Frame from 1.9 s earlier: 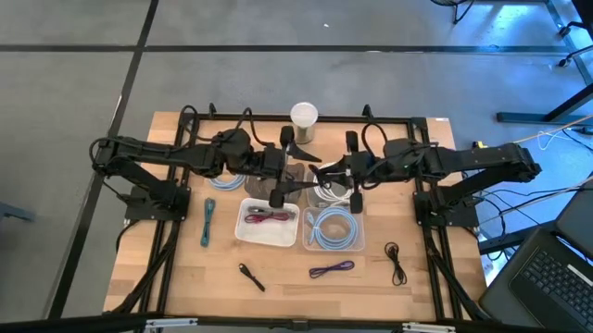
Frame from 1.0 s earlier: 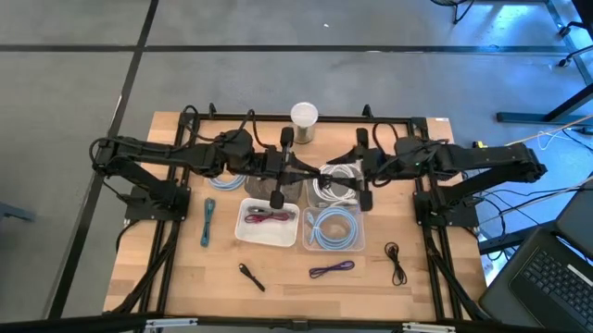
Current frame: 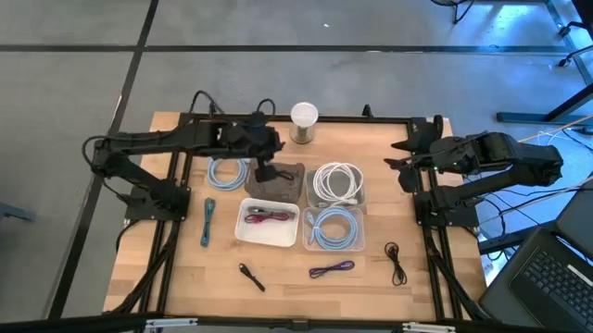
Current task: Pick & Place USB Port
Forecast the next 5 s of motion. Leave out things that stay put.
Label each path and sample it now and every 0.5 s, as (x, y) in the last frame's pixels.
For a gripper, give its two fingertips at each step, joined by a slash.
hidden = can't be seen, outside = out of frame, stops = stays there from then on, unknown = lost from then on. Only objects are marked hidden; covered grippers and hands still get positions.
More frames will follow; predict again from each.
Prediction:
black bundled cable: (277, 148) (276, 161) (274, 172) (272, 179) stops
robot's left gripper: (281, 147)/(281, 147) (279, 164)/(279, 165) (276, 180)/(276, 181) (281, 176)/(280, 183) (276, 171)/(277, 182) (261, 214)/(260, 223) (240, 216)/(244, 221) (206, 210)/(211, 212) (198, 215)/(205, 218) (202, 220)/(209, 222) (207, 223)/(211, 225)

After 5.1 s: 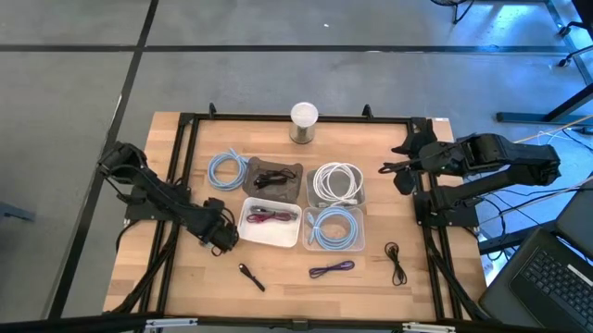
teal bundled cable: (207, 222) hidden hidden (271, 205) (274, 217) stops
robot's left gripper: (208, 224)/(210, 225) (208, 213)/(208, 213) (248, 196)/(248, 196) (267, 205)/(267, 206) (271, 221)/(271, 221) (269, 225)/(269, 225) (270, 220)/(270, 221) (270, 220)/(268, 228) (279, 221)/(278, 232) (266, 195)/(268, 207) (268, 187)/(270, 199)
robot's right gripper: (384, 165)/(392, 151) (384, 164)/(392, 151) (384, 164)/(392, 151) (384, 164)/(392, 151) (384, 164)/(392, 151) (384, 164)/(392, 151) (384, 164)/(392, 151) (384, 164)/(392, 151) (383, 198)/(390, 187) (386, 244)/(393, 237) (396, 261)/(403, 256)

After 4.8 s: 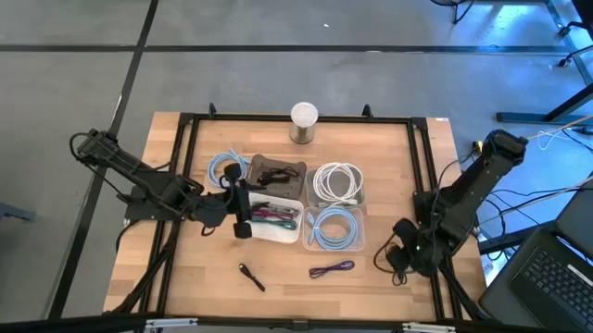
light blue coiled cable: (227, 170) (227, 170) (227, 170) (227, 170) (228, 170) (229, 168) (230, 165) (258, 165) (295, 175) (320, 183) (321, 185)
robot's left gripper: (267, 189)/(269, 201) (262, 183)/(264, 194) (223, 170)/(228, 177) (228, 175)/(231, 181) (228, 179)/(231, 185) (228, 182)/(228, 182) (232, 179)/(233, 179) (257, 179)/(257, 179) (296, 197)/(296, 197) (311, 205)/(311, 205) (311, 205)/(311, 205)
robot's right gripper: (392, 258)/(399, 253) (396, 260)/(402, 254) (390, 235)/(396, 229) (378, 218)/(383, 210) (378, 212)/(382, 202) (378, 212)/(382, 202) (378, 212)/(382, 202) (378, 208)/(382, 199) (360, 207)/(364, 195) (348, 182)/(354, 171) (333, 178)/(337, 167)

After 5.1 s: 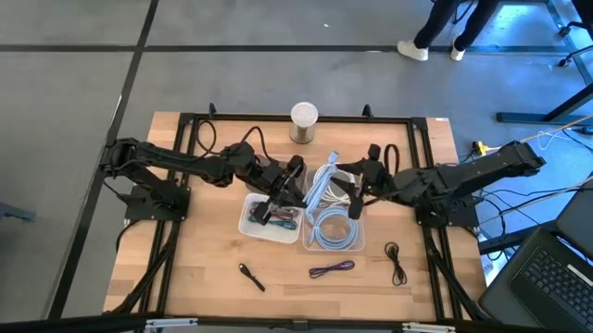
light blue coiled cable: (321, 185) (322, 186) (347, 202) (337, 222) (333, 227) (333, 226) (335, 222) (338, 219) stops
robot's left gripper: (311, 206)/(311, 206) (311, 206)/(307, 211) (308, 188)/(302, 199) (296, 166)/(293, 177) (295, 168)/(292, 179) (295, 168)/(292, 179) (295, 169)/(292, 180) (293, 172)/(290, 183) stops
robot's right gripper: (329, 177)/(333, 166) (329, 170)/(330, 168) (360, 180)/(360, 178) (349, 207)/(350, 205) (345, 210)/(346, 208) (345, 212)/(345, 210) (349, 207)/(354, 198) (367, 219)/(373, 209) (395, 254)/(404, 246) (388, 271)/(396, 264) (392, 273)/(401, 267)

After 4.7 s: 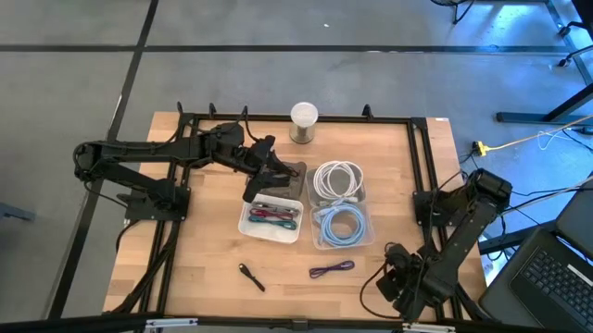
black looped cable: (396, 264) (387, 253) (379, 242) (352, 215) (316, 184) (299, 182) (292, 180) (291, 177) (289, 159) (285, 148) (275, 168)
robot's left gripper: (292, 174)/(289, 185) (292, 174)/(289, 185) (292, 174)/(289, 185) (297, 178)/(293, 190) (299, 180)/(292, 195) (300, 174)/(295, 190) (299, 175)/(294, 190) (297, 183)/(296, 185) (298, 172)/(297, 174) (295, 146)/(295, 148) (290, 157)/(290, 158)
robot's right gripper: (393, 272)/(402, 265) (391, 271)/(399, 266) (397, 258)/(398, 257) (359, 207)/(360, 206) (325, 184)/(325, 183) (300, 185)/(300, 184) (294, 181)/(295, 179) (294, 184)/(296, 179) (364, 172)/(368, 166) (370, 173)/(374, 168) (371, 175)/(374, 170)

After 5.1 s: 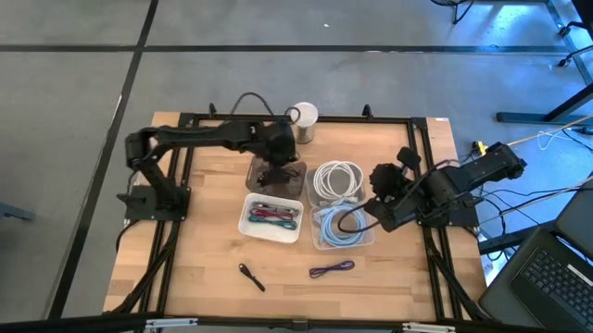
black looped cable: (273, 172) (273, 180) (272, 185) stops
robot's left gripper: (287, 161)/(287, 162) (276, 180)/(276, 181) (277, 174)/(275, 182) (286, 184)/(285, 196) (283, 209)/(279, 223) (283, 220)/(279, 232) (282, 225)/(278, 238) stops
robot's right gripper: (371, 175)/(374, 170) (371, 175)/(374, 170) (371, 175)/(374, 170) (372, 183)/(375, 178) (349, 252)/(349, 246) (331, 275)/(330, 270) (329, 272)/(328, 266) (327, 269)/(326, 263) (327, 274)/(327, 268) (329, 276)/(329, 260) (329, 270)/(330, 264)

